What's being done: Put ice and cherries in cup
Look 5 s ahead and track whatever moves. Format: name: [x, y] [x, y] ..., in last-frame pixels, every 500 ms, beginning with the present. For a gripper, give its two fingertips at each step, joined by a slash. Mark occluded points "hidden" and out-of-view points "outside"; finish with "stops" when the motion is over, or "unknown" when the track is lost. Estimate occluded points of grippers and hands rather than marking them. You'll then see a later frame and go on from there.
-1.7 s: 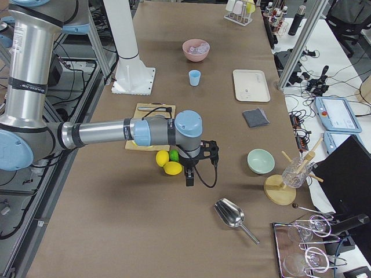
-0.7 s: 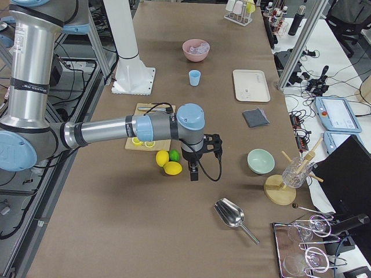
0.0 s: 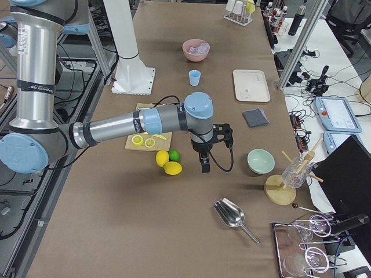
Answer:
robot's left gripper: outside outside outside outside [214, 12]/[210, 16] [210, 28]/[207, 32] [206, 38]/[204, 44] [200, 45]/[198, 52] [199, 47]/[197, 52] stops
robot's right gripper: [203, 152]/[206, 171] [205, 150]/[208, 169] [206, 148]/[209, 166] [207, 144]/[211, 163] stops

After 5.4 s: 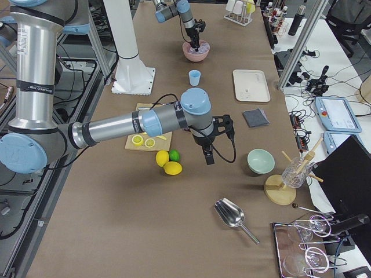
clear ice cube: [198, 50] [198, 50] [198, 50] [198, 49] [200, 47] [201, 53] [201, 60] [199, 64] [198, 67] [196, 70] hidden
robot's left gripper: [200, 48]/[199, 51] [202, 47]/[200, 50] [202, 48]/[200, 51] [201, 48]/[200, 49] [202, 46]/[202, 48] [205, 53]/[205, 54] [203, 59]/[203, 60] [197, 66]/[197, 67] [198, 70]/[198, 70] [197, 70]/[197, 71] [196, 65]/[197, 68]

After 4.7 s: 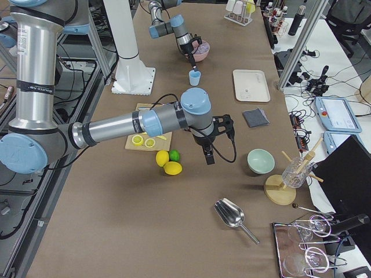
robot's left gripper: [197, 69]/[197, 71] [197, 61]/[197, 64] [199, 46]/[198, 50] [199, 41]/[197, 46] [198, 44]/[196, 48] [196, 45]/[194, 50] [196, 46]/[193, 50] [195, 46]/[193, 50] [194, 47]/[193, 49] [194, 47]/[193, 48] [197, 55]/[197, 56]

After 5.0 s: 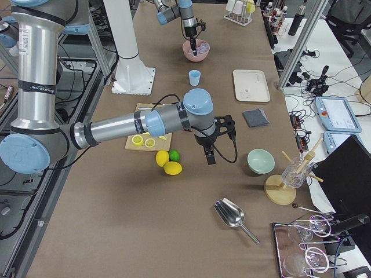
clear ice cube: [195, 55] [195, 60] [194, 65] [194, 68] hidden hidden hidden hidden hidden hidden hidden
robot's left gripper: [197, 54]/[197, 55] [199, 63]/[199, 64] [197, 68]/[197, 69] [195, 69]/[196, 70] [195, 68]/[195, 70] [194, 59]/[195, 63] [200, 46]/[198, 50] [204, 40]/[202, 46] [205, 41]/[203, 47] [204, 43]/[202, 48] [203, 44]/[201, 50]

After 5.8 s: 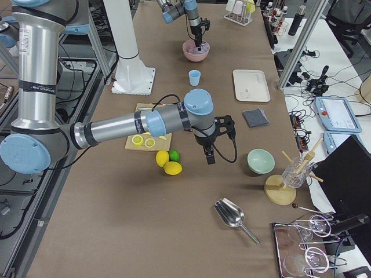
clear ice cube: [199, 49] [199, 49] [199, 49] [198, 46] [197, 50] [195, 58] [194, 65] [194, 70] hidden hidden hidden
robot's left gripper: [203, 46]/[201, 50] [203, 47]/[201, 50] [202, 46]/[201, 49] [201, 44]/[200, 47] [201, 49]/[201, 51] [200, 57]/[200, 59] [195, 66]/[195, 68] [195, 69]/[196, 71] [196, 69]/[196, 72] [195, 67]/[195, 71] [195, 64]/[196, 68]

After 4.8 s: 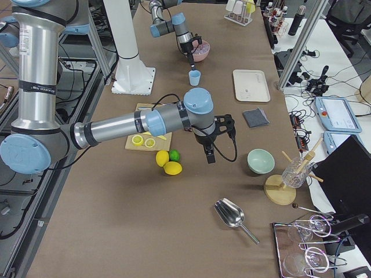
dark red cherries: [188, 129] [188, 129] [188, 129] [188, 129] [188, 129] [188, 129] [188, 129] [188, 129] [188, 128] [191, 121] [193, 115]
robot's left gripper: [195, 66]/[195, 70] [197, 54]/[197, 60] [204, 31]/[202, 39] [211, 9]/[207, 16] outside outside stops
robot's right gripper: [208, 142]/[212, 161] [210, 135]/[213, 153] [214, 119]/[215, 136] [214, 112]/[215, 127] [213, 105]/[213, 119] [207, 105]/[207, 118] [199, 117]/[198, 129] [191, 124]/[190, 133] [190, 126]/[189, 132] [189, 127]/[189, 127] [194, 112]/[194, 113]

